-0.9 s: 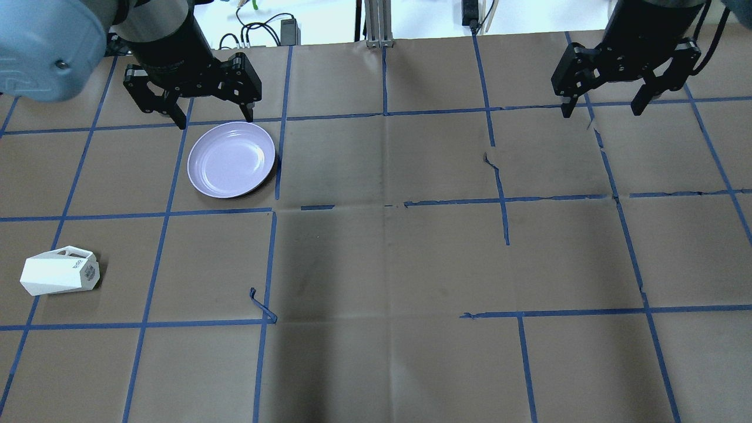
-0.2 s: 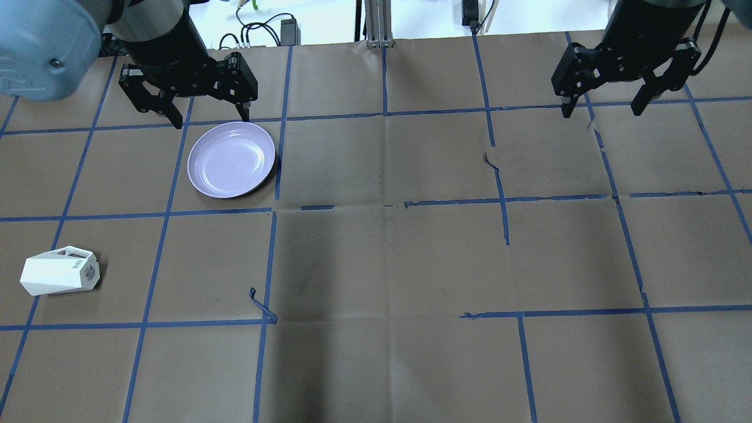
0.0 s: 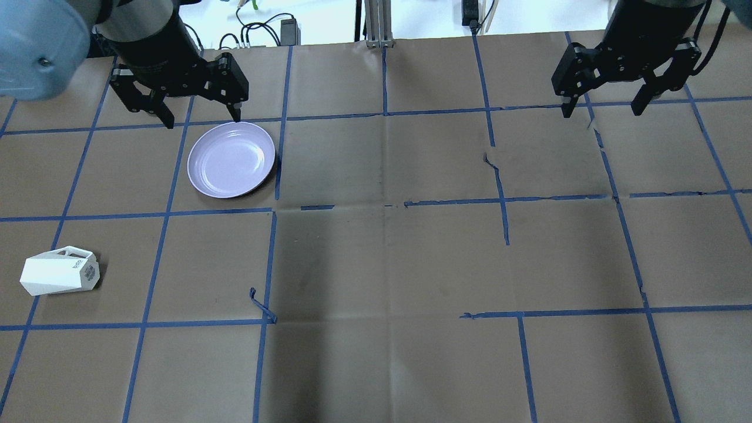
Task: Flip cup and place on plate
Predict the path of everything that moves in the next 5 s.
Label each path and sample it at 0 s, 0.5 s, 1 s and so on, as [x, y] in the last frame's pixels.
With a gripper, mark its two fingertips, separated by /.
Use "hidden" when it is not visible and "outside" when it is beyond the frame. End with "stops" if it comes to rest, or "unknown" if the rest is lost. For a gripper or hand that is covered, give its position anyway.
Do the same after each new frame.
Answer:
white faceted cup: [60, 271] [60, 271] [60, 271] [60, 271] [60, 271] [60, 271] [60, 271] [60, 271] [59, 271] [49, 264] [16, 246]
robot's left gripper: [162, 123]/[223, 117] [48, 131]/[107, 130] outside outside outside outside [25, 267]/[13, 257] [45, 270]/[28, 259] [49, 265]/[40, 259] [39, 257]/[38, 256] outside

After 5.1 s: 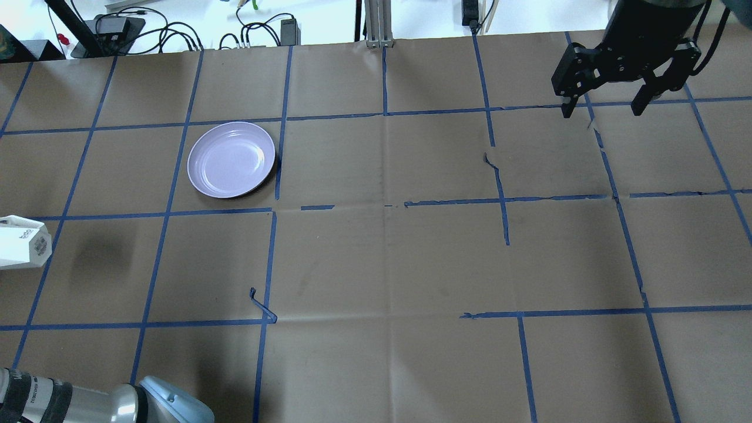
white faceted cup: [12, 243] [29, 199] [57, 158] [116, 127] [171, 104] [201, 125] [218, 142] [225, 152] stops
robot's left gripper: outside outside [63, 130]/[64, 128] [156, 95]/[159, 95] [191, 93]/[194, 93] [216, 115]/[220, 116] [232, 132]/[235, 133] [236, 144]/[240, 145] [214, 136]/[241, 141] [167, 123]/[216, 128] [181, 135]/[238, 136]

